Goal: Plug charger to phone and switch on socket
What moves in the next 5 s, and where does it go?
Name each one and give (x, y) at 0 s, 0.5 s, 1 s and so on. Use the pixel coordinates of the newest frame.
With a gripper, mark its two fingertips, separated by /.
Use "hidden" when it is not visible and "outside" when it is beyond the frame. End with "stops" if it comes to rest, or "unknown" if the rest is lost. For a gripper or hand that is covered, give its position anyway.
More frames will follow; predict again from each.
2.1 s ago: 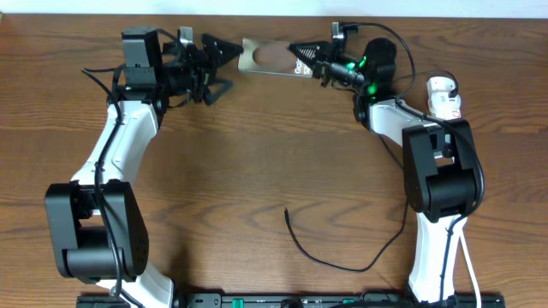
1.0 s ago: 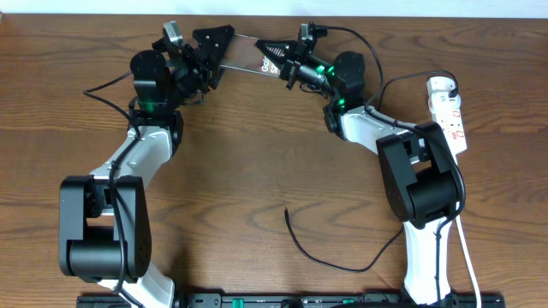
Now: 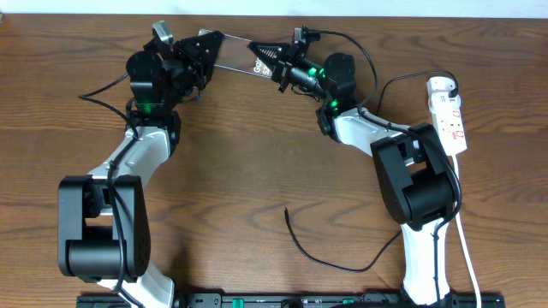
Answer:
Galaxy smartphone: (235, 54) (232, 53) (230, 54) (229, 54) (225, 54) (206, 58) (152, 77) (161, 95) (159, 91) (167, 91) (175, 92)
robot's left gripper: (222, 38)/(223, 33) (220, 36)/(220, 35) (218, 36)/(218, 35) (217, 36)/(217, 35) (213, 34)/(214, 33) (189, 37)/(189, 36) (134, 61)/(134, 60) (149, 74)/(149, 73) (146, 69)/(146, 68) (147, 66)/(147, 65) (168, 67)/(168, 67)
robot's right gripper: (251, 47)/(251, 48) (249, 47)/(249, 47) (246, 47)/(246, 48) (246, 46)/(246, 48) (239, 40)/(235, 63) (239, 40)/(234, 69) (252, 61)/(255, 83) (253, 82)/(255, 98) (256, 8)/(263, 37) (282, 75)/(318, 84) (286, 135)/(325, 122)

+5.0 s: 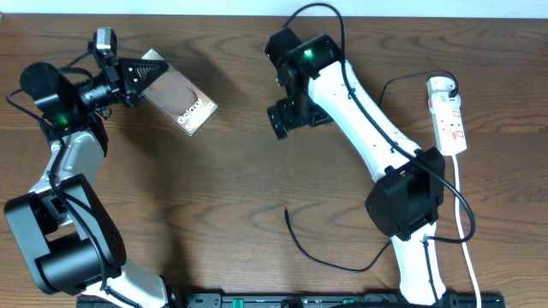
Galaxy smartphone: (175, 92) (176, 92) (166, 92) (136, 93) (135, 94) (134, 94) (134, 94) (134, 94) (134, 94) (148, 93) (194, 96)
robot's left gripper: (168, 67)/(168, 67) (168, 67)/(168, 67) (153, 67)/(153, 67) (119, 70)/(119, 69) (119, 70)/(118, 69) (119, 70)/(118, 69) (119, 70)/(118, 69) (119, 70)/(118, 69) (119, 70)/(118, 69) (130, 69)/(130, 68) (197, 70)/(197, 69)
robot's right gripper: (286, 135)/(325, 122) (295, 159)/(332, 146) (272, 174)/(308, 157) (267, 185)/(303, 168) (266, 204)/(302, 188) (285, 224)/(314, 216) (284, 229)/(298, 225) (287, 224)/(296, 222) (292, 220)/(292, 220) (258, 195)/(258, 195) (298, 181)/(298, 181)

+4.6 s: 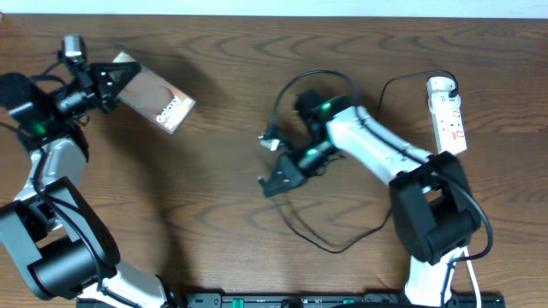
Galaxy smartphone: (152, 92) (210, 98) (230, 102) (248, 109) (252, 110) (252, 106) stops
robot's left gripper: (142, 68)/(142, 67) (214, 72)/(214, 72) (235, 77)/(235, 77) (253, 84)/(253, 83) (258, 85)/(258, 85) (257, 79)/(257, 79) stops
robot's right gripper: (269, 194)/(269, 194) (301, 180)/(301, 180) (291, 181)/(291, 181) (286, 185)/(286, 185) (281, 172)/(281, 172) (281, 170)/(281, 170) (283, 168)/(283, 168) (286, 165)/(286, 165) (285, 163)/(285, 163) (284, 163)/(284, 163) (274, 170)/(274, 170)

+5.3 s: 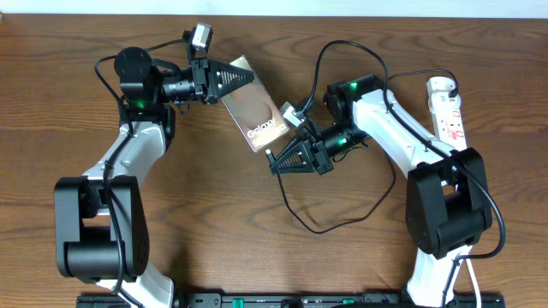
Galaxy smartphone: (251, 103) (251, 104) (251, 106) (251, 106) (251, 105) (252, 105) (255, 106) (257, 106) (258, 107) (258, 108) (261, 112)
robot's left gripper: (256, 78)/(256, 77) (256, 81)/(256, 80) (256, 81)/(256, 80) (256, 80)/(256, 80) (256, 80)/(256, 80) (257, 80)/(257, 79) (258, 79)/(258, 78) (262, 81)/(262, 80) (264, 82)/(264, 82) (265, 83)/(265, 83) (270, 89)/(270, 89)
robot's right gripper: (273, 170)/(273, 170) (275, 168)/(275, 168) (279, 165)/(279, 165) (279, 165)/(279, 165) (279, 165)/(279, 165) (279, 164)/(279, 164) (279, 164)/(279, 164) (279, 165)/(279, 165) (280, 167)/(280, 167) (281, 166)/(281, 166) (284, 162)/(284, 162)

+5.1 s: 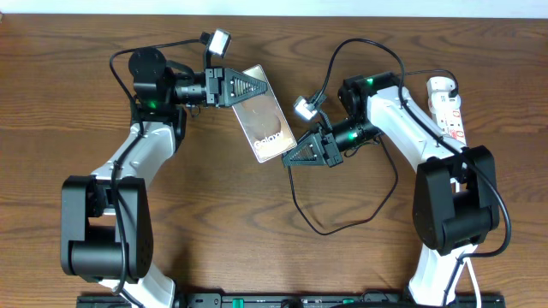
Galaxy smartphone: (261, 113) (245, 106) (253, 110) stops
robot's left gripper: (269, 88)/(269, 88) (250, 81)/(250, 81) (260, 85)/(260, 85) (260, 85)/(260, 85) (266, 87)/(266, 87) stops
robot's right gripper: (284, 162)/(284, 162) (282, 172)/(282, 172) stops

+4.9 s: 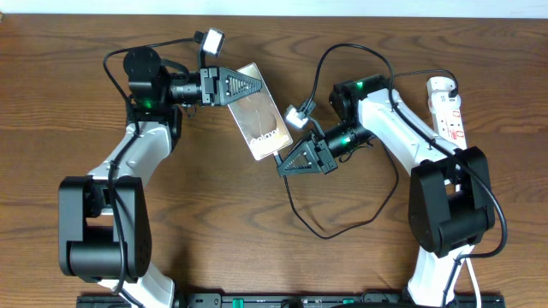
Galaxy smartphone: (256, 111) (256, 111) (262, 112) (264, 113) (264, 113) (264, 112) (264, 112) (266, 113) (263, 114) (241, 110) (222, 128)
robot's left gripper: (265, 87)/(265, 87) (265, 87)/(265, 87) (271, 89)/(271, 89) (272, 89)/(272, 90) (273, 89)/(273, 90) (273, 89)/(273, 89) (273, 88)/(273, 88) (277, 92)/(277, 92) (276, 92)/(276, 92) (247, 84)/(247, 84) (213, 103)/(213, 102)
robot's right gripper: (280, 172)/(280, 172) (280, 172)/(280, 172) (283, 170)/(283, 170) (284, 171)/(284, 171) (285, 170)/(285, 170) (285, 169)/(285, 169) (286, 168)/(286, 168) (285, 167)/(285, 165) (287, 170)/(284, 157) (290, 167)/(287, 155) (300, 158)/(298, 147)

